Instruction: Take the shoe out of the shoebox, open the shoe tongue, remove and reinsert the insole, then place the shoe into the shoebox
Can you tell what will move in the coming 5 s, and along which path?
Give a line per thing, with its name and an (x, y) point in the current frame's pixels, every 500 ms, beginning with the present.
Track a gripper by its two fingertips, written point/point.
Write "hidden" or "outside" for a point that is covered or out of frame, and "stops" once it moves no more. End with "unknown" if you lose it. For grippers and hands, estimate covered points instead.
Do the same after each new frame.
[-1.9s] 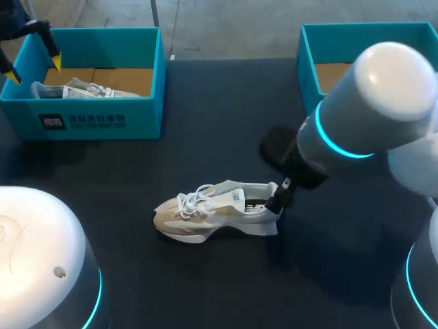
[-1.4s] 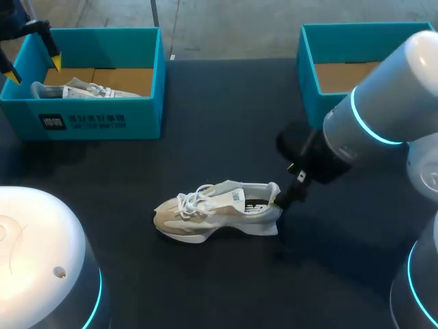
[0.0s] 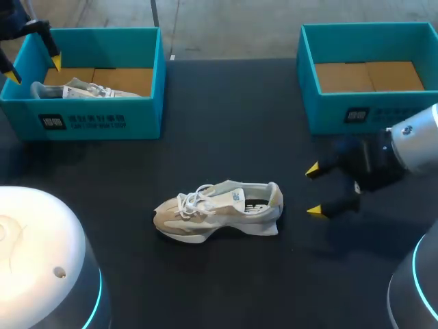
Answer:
robot's right gripper: (309, 213)/(308, 180) (317, 217)/(314, 184) (318, 218)/(314, 184) (319, 226)/(318, 193) (311, 228)/(312, 195) (312, 228)/(313, 195) (311, 229)/(313, 196) (311, 229)/(313, 196) (311, 230)/(313, 196) (308, 229)/(311, 196) (299, 227)/(303, 195)

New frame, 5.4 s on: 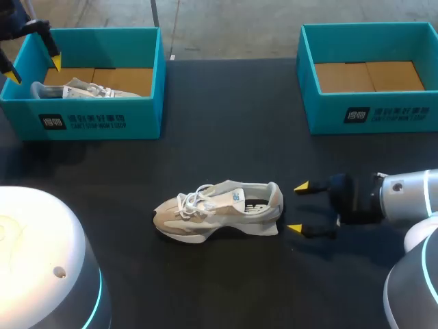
robot's left gripper: (58, 71)/(22, 83) (58, 71)/(22, 83) (58, 71)/(22, 83) (58, 71)/(22, 83) (58, 71)/(22, 83) (58, 71)/(22, 83) (58, 71)/(22, 83) (62, 74)/(24, 84) (92, 83)/(53, 93) (116, 73)/(85, 92) (138, 77)/(115, 100)
robot's right gripper: (291, 228)/(296, 196) (278, 227)/(282, 195) (267, 228)/(271, 196) (260, 230)/(263, 199) (255, 230)/(257, 202) stops

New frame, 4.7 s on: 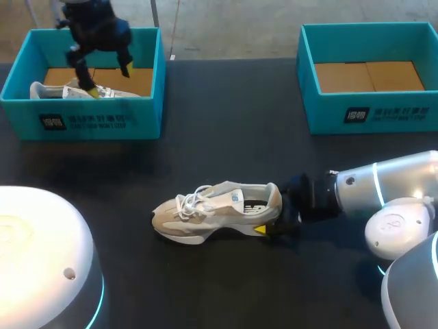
robot's left gripper: (126, 78)/(100, 99) (136, 78)/(113, 102) (135, 79)/(113, 103) (131, 89)/(123, 114) (132, 108)/(143, 129) (140, 130)/(166, 146) (148, 150)/(182, 161) (147, 158)/(181, 169) (168, 162)/(206, 168) (192, 174)/(229, 181) (206, 182)/(242, 192)

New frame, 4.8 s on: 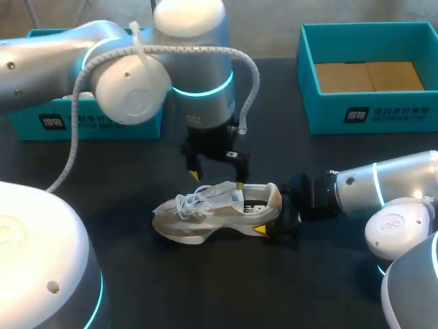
robot's left gripper: (203, 178)/(239, 186) (211, 184)/(246, 194) (214, 186)/(247, 199) (211, 192)/(244, 205) (203, 196)/(237, 206) (209, 199)/(219, 201) (204, 198)/(206, 198) (189, 193)/(213, 195) (202, 194)/(204, 194) (192, 188)/(194, 188) (172, 195)/(174, 195)

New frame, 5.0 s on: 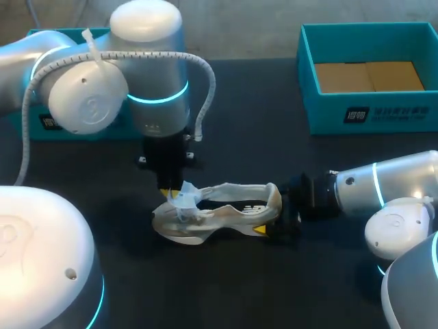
robot's left gripper: (172, 195)/(174, 195) (161, 204)/(163, 204) (158, 214)/(166, 214) (146, 208)/(182, 208) (156, 183)/(192, 186) (169, 167)/(198, 183) (196, 152)/(212, 181) (223, 167)/(226, 177) (233, 188)/(234, 188) (239, 195)/(239, 196) (239, 196)/(239, 196)

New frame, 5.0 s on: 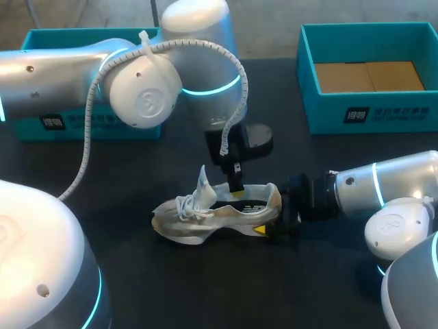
robot's left gripper: (239, 196)/(239, 196) (240, 203)/(239, 204) (248, 215)/(248, 216) (243, 220)/(243, 220) (238, 218)/(236, 226) (238, 216)/(235, 228) (236, 220)/(235, 222) (234, 221)/(234, 222) (231, 220)/(231, 222) (229, 216)/(228, 217) (224, 207)/(224, 208)

